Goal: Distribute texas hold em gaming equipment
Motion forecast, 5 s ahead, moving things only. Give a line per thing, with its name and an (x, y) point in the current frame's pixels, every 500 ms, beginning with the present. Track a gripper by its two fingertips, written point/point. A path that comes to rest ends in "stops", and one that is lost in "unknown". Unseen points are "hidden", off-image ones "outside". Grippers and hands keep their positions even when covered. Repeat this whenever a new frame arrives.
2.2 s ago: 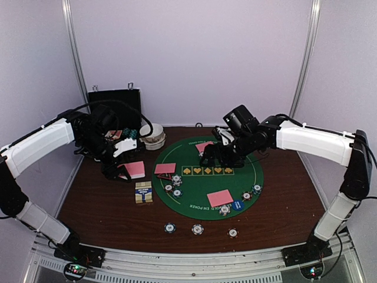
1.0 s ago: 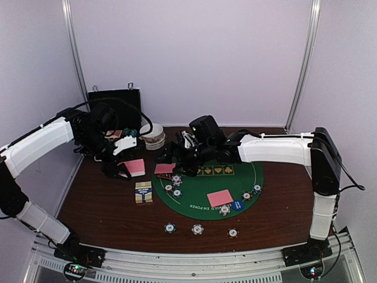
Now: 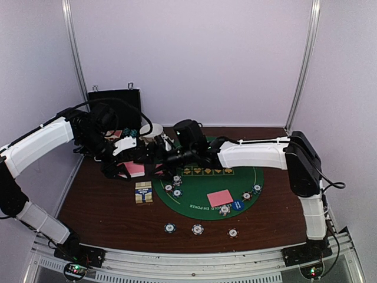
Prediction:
red-backed playing card: (133, 167) (134, 167) (135, 167) (138, 166) (139, 166) (146, 164) (153, 164) (161, 164) (163, 167) stops
robot's right gripper: (134, 162)/(148, 176) (128, 167)/(141, 180) (134, 166)/(142, 176) (141, 164)/(147, 171) (145, 165)/(147, 167) (157, 157)/(157, 157) (169, 149)/(169, 149) (168, 157)/(168, 157) (168, 164)/(168, 164) (168, 162)/(174, 166) (167, 139)/(180, 147)

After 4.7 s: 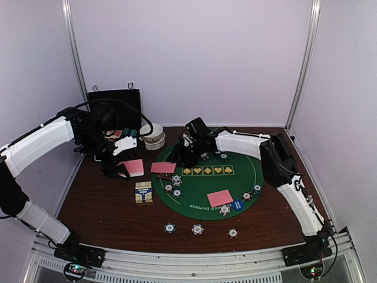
red-backed playing card: (132, 167) (132, 167) (132, 166) (133, 164) (134, 163) (135, 163) (137, 163) (139, 163) (140, 163) (140, 162) (164, 154)
robot's right gripper: (169, 160)/(177, 165) (163, 140)/(175, 149) (143, 154)/(153, 166) (133, 156)/(143, 169) (124, 160)/(133, 173) (125, 163)/(134, 175) (132, 163)/(139, 173) (138, 163)/(143, 171) (143, 161)/(146, 166) (148, 160)/(148, 160) (178, 139)/(178, 139)

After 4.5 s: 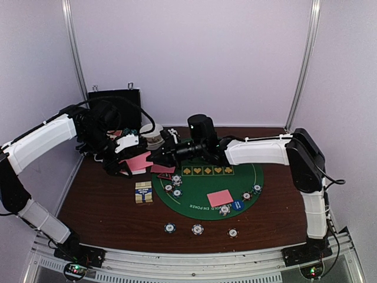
red-backed playing card: (140, 162) (166, 154) (192, 146) (205, 142) (204, 143) (203, 145) (203, 146) hidden hidden (203, 146) (203, 146)
robot's right gripper: (148, 160)/(148, 160) (181, 138)/(181, 138) (208, 136)/(208, 136) (209, 138)/(209, 138) (209, 141)/(212, 143) (211, 132)/(220, 137) (188, 133)/(201, 143) (149, 156)/(161, 167) (138, 159)/(149, 171) (129, 162)/(139, 175) (131, 163)/(139, 174)

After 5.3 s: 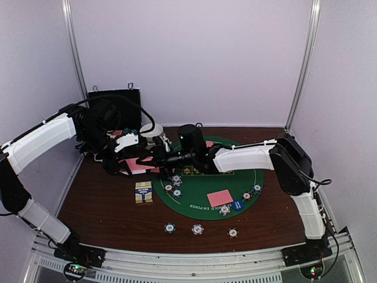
red-backed playing card: (140, 163) (145, 163) (152, 162) (189, 176) (215, 191) (221, 197) (221, 197) (220, 199) stops
robot's right gripper: (138, 163)/(144, 171) (143, 161)/(147, 167) (152, 161)/(152, 161) (181, 158)/(181, 158) (218, 191)/(218, 191) (222, 193)/(222, 193) (223, 193)/(227, 194) (222, 179)/(231, 179) (206, 185)/(213, 184) (207, 191)/(214, 190) (208, 194)/(217, 193)

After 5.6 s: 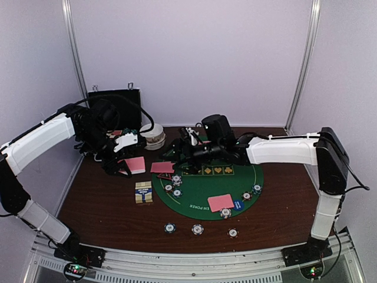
robot's right gripper: (159, 158)/(173, 169) (136, 158)/(146, 173) (129, 163)/(139, 177) (135, 166)/(141, 174) (144, 164)/(147, 169) (145, 163)/(151, 173) (132, 162)/(141, 174) (135, 167)/(141, 175) (144, 165)/(148, 170) (133, 162)/(141, 172) (131, 168)/(139, 176)

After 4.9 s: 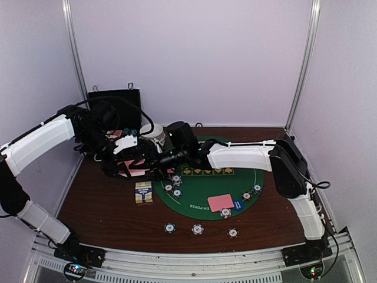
robot's right gripper: (131, 168)/(139, 177) (139, 167)/(146, 174) (144, 170)/(148, 174) (147, 172)/(149, 174) (149, 173)/(149, 173) (150, 172)/(150, 172) (145, 165)/(153, 174) (132, 169)/(146, 183) (128, 171)/(143, 185) (131, 174)/(147, 183) (138, 172)/(149, 178)

